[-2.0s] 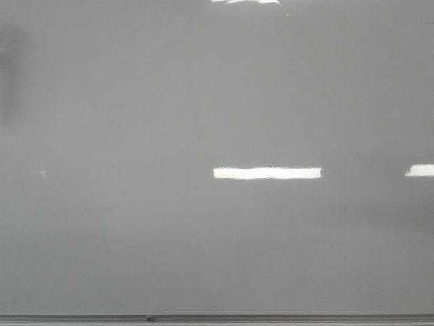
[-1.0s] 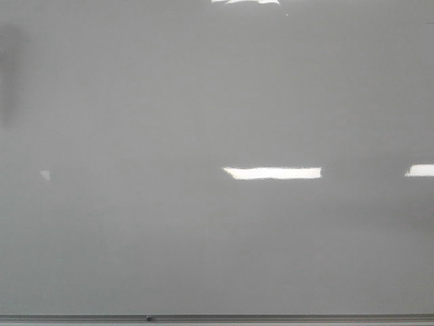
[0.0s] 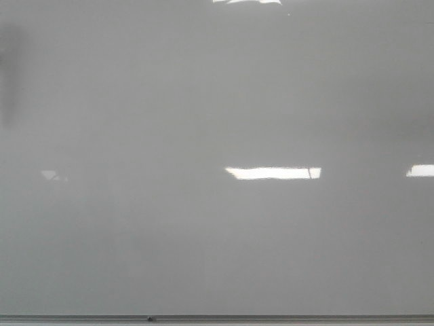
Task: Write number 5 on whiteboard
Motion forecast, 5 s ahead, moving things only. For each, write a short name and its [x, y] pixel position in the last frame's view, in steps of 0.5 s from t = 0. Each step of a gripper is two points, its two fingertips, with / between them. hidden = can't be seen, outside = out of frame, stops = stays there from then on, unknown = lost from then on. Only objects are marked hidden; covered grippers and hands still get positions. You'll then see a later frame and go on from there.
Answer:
robot's left gripper: outside outside outside outside outside outside outside outside/[1, 72] outside outside outside

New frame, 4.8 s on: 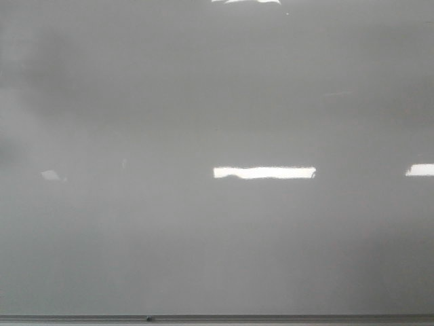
white marker with taped magnet: hidden hidden [85, 30] [123, 41] [156, 61] [201, 94] [210, 101] [212, 103] [211, 104] [287, 63] [362, 15]
robot's left gripper: outside outside [98, 29]/[103, 30] [111, 44]/[111, 48] [142, 51]/[142, 55] [200, 95]/[200, 101] [201, 95]/[201, 101] [203, 87]/[203, 109] [130, 60]/[133, 79] outside outside
robot's right gripper: outside outside outside outside outside [316, 42]/[302, 24] [288, 59]/[281, 49] [290, 60]/[284, 52] [288, 59]/[282, 50] [334, 51]/[336, 45] outside

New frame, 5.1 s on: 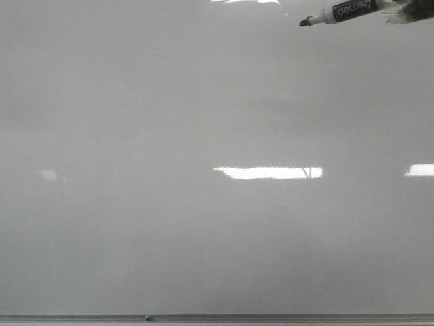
white marker with taped magnet: [375, 5] [336, 27] [298, 48] [284, 68] [298, 86] [284, 101] [275, 81] [286, 73] [288, 84] [312, 35] [321, 67]
robot's right gripper: outside outside [324, 40]/[340, 40] [309, 80]/[324, 79] [306, 116]/[321, 114] [311, 150]/[325, 148] [304, 99]/[318, 97] [312, 98]/[326, 96] [318, 112]/[332, 110] [336, 69]/[351, 67] outside

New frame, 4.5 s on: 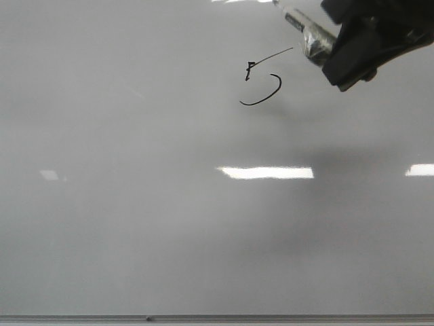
white marker with taped magnet: [312, 34] [321, 66] [330, 97] [336, 117] hidden hidden hidden hidden [3, 46] [2, 85] [1, 97]
robot's left gripper: outside outside [281, 38]/[305, 50] [292, 67]/[298, 73] [245, 49]/[249, 53] outside outside outside outside outside outside
robot's right gripper: [335, 71]/[350, 70] outside outside/[429, 134] outside/[428, 135] outside outside outside outside outside outside outside

